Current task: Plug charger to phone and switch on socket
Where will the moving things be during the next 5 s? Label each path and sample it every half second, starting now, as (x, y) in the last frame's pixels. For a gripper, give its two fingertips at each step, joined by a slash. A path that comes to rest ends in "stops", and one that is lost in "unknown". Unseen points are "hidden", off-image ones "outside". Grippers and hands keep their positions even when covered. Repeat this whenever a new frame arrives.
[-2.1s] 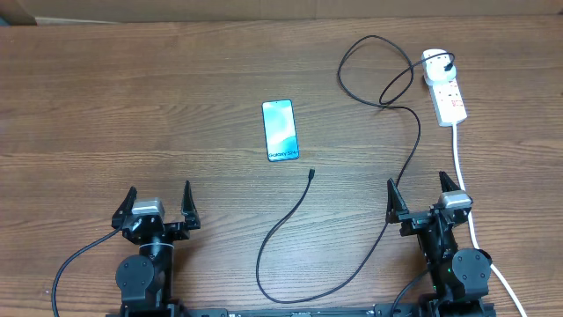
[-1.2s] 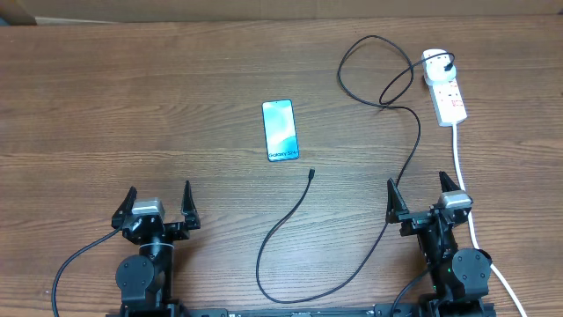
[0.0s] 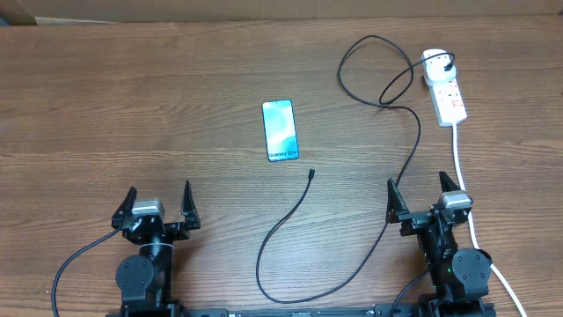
robot's left gripper: (136, 189)/(184, 184) (136, 189)/(184, 184) (181, 182)/(216, 190) (165, 172)/(191, 199) (154, 141)/(196, 133) (194, 129)/(247, 114) (236, 120)/(282, 107) (257, 123)/(298, 113) (258, 132)/(296, 124) (259, 131)/(297, 124) (260, 127)/(298, 122)

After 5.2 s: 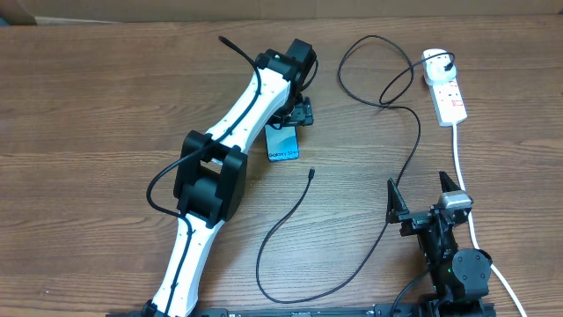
robot's left gripper: (260, 127)/(298, 122) (261, 127)/(299, 122) (259, 130)/(297, 126) (260, 131)/(297, 126) (260, 132)/(296, 127) (261, 134)/(294, 129) (262, 134)/(294, 130) (262, 136)/(293, 132) (263, 137)/(293, 133) (264, 138)/(292, 134) (264, 141)/(292, 138)

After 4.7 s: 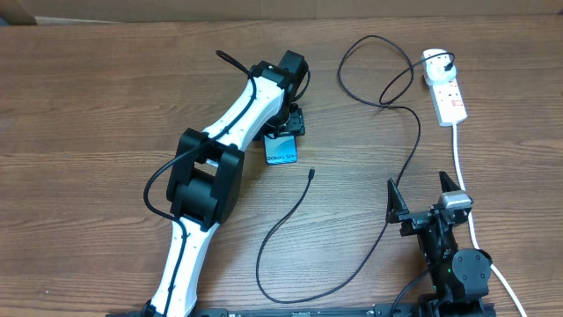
blue-screen smartphone: (279, 134) (279, 137) (279, 138) (280, 137) (281, 137) (281, 137) (281, 137) (281, 137) (279, 138) (277, 143) (276, 146)
robot's left gripper: (264, 139)/(292, 135) (264, 142)/(292, 139) (265, 143)/(292, 139) (265, 140)/(294, 136) (270, 131)/(299, 124) (261, 134)/(300, 129) (258, 139)/(296, 135) (260, 138)/(294, 134) (262, 138)/(292, 135) (262, 143)/(290, 140) (257, 146)/(292, 142)

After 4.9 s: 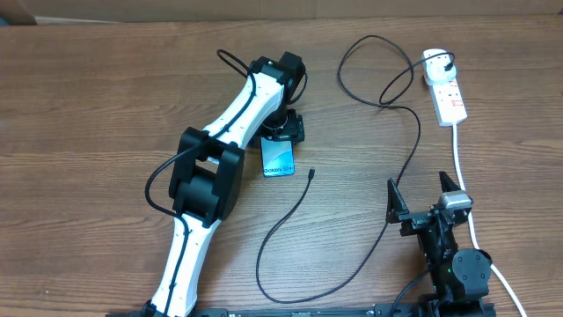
blue-screen smartphone: (276, 146) (276, 146) (277, 146) (278, 145) (278, 146) (276, 147) (282, 131) (290, 109) (293, 87) (283, 71) (277, 62)
robot's left gripper: (257, 146)/(292, 142) (259, 146)/(294, 142) (263, 141)/(293, 138) (261, 149)/(293, 146) (264, 148)/(292, 145) (264, 149)/(290, 147) (264, 129)/(292, 123) (281, 119)/(303, 103) (289, 93)/(299, 65) (279, 77)/(280, 46) (276, 75)/(277, 44)
robot's right gripper: (392, 181)/(439, 173) (392, 181)/(439, 173) (392, 181)/(439, 173) (392, 181)/(439, 173) (392, 181)/(439, 173) (392, 181)/(439, 173) (392, 181)/(439, 173) (392, 181)/(439, 173) (392, 181)/(439, 173) (380, 186)/(424, 168) (365, 202)/(398, 176)

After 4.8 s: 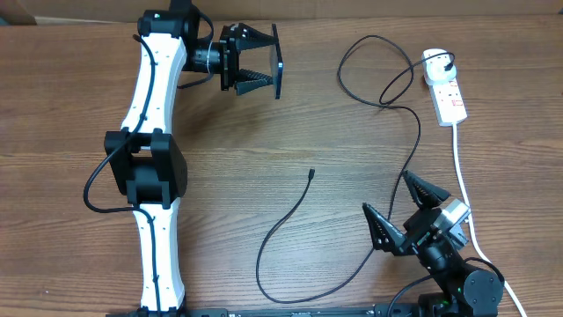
blue-screen smartphone: (277, 62) (277, 62) (277, 62) (277, 63) (286, 67) (300, 73) (305, 74) stops
robot's left gripper: (276, 75)/(277, 44) (276, 76)/(277, 44) (276, 77)/(277, 44) (276, 77)/(277, 44) (282, 79)/(284, 47) (293, 87)/(299, 56) (301, 88)/(309, 58) (302, 88)/(310, 57) (304, 90)/(313, 60) stops
robot's right gripper: (367, 204)/(402, 173) (377, 183)/(418, 169) (343, 148)/(371, 137) (304, 113)/(348, 108) (281, 98)/(326, 92) (273, 90)/(317, 85) (285, 88)/(318, 87) (293, 86)/(320, 85) (293, 88)/(316, 88) (296, 88)/(314, 88) (301, 87)/(316, 87)

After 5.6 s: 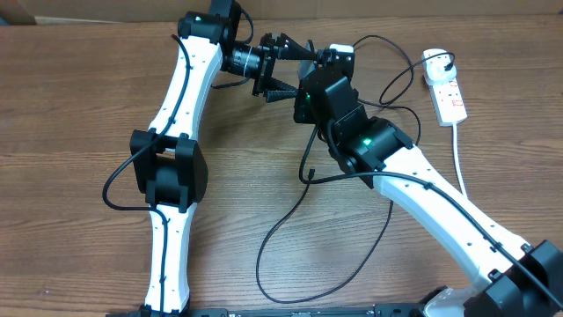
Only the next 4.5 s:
blue-screen smartphone: (308, 76) (310, 76) (313, 76) (313, 76) (320, 78) (331, 77) (341, 72) (342, 70) (333, 71) (332, 58)
robot's left gripper: (306, 90)/(315, 59) (307, 89)/(317, 60) (311, 90)/(322, 61) (311, 90)/(323, 58) (310, 86)/(326, 51) (271, 75)/(285, 43) (206, 63)/(247, 53) (177, 132)/(231, 125) (208, 104)/(249, 87) (292, 66)/(308, 39)
robot's right gripper: (305, 86)/(318, 86) (305, 85)/(316, 86) (308, 89)/(315, 90) (312, 89)/(315, 89) (317, 91)/(318, 91) (356, 81)/(356, 81) (359, 76)/(359, 76) (348, 82)/(348, 82) (340, 80)/(340, 80) (338, 66)/(338, 66)

